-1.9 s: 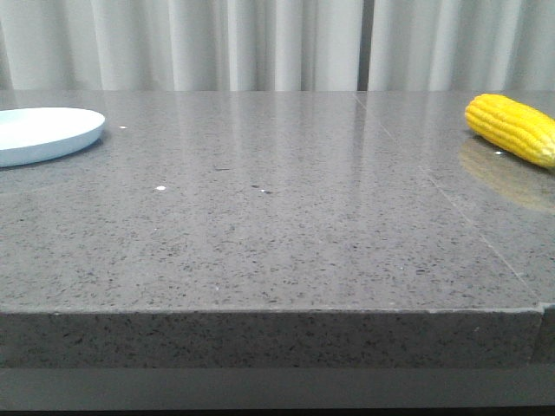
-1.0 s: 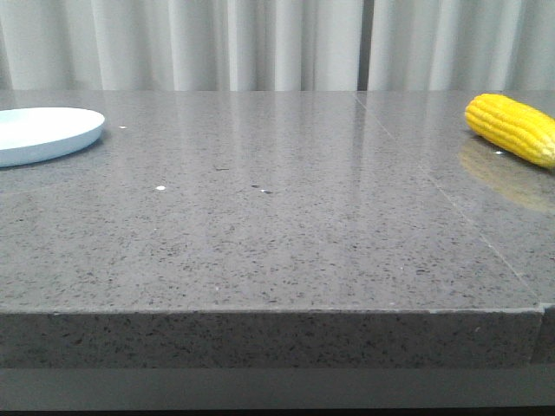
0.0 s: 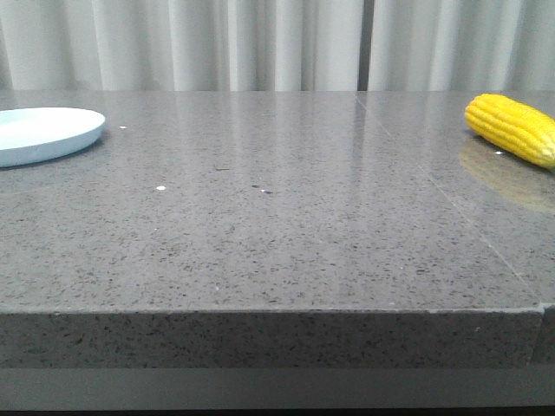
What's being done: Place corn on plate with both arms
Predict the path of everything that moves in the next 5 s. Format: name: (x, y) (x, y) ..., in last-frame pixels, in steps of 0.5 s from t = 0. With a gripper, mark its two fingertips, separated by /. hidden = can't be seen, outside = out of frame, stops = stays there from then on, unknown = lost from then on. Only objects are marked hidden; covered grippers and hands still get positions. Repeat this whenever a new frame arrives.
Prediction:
light blue plate: (16, 137) (16, 137) (16, 137) (16, 137) (16, 137) (16, 137) (16, 137) (16, 137) (24, 136) (96, 85) (204, 83)
robot's left gripper: outside outside outside outside outside outside outside outside outside outside (148, 20)/(149, 20)

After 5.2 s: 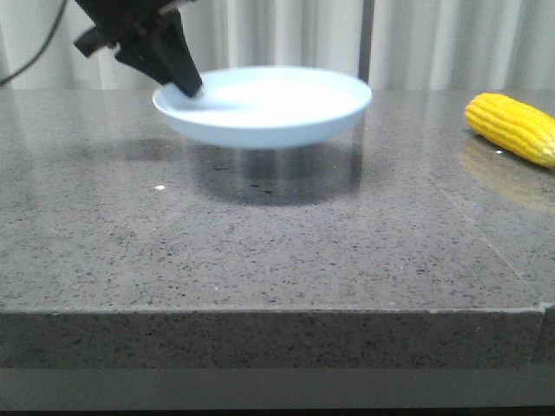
light blue plate: (263, 107) (258, 166) stops
yellow corn cob: (516, 130) (516, 130) (516, 130) (516, 130) (516, 130) (516, 130) (517, 130) (519, 131) (513, 106) (379, 69) (309, 91)
robot's left gripper: (192, 59)/(193, 59) (180, 110)/(203, 104) (146, 22)/(186, 26) outside outside outside stops
robot's right gripper: outside outside outside outside outside outside (552, 47)/outside (487, 122)/(549, 123) (493, 125)/(531, 126) (337, 62)/(373, 63) (244, 123)/(290, 131)

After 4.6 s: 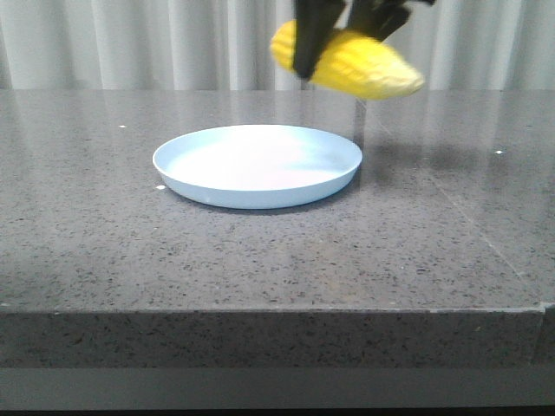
yellow corn cob: (345, 61) (301, 99) (258, 135) stops
robot's right gripper: (308, 76)/(345, 78) (238, 121)/(293, 131) outside/(328, 1) outside outside outside outside outside stops

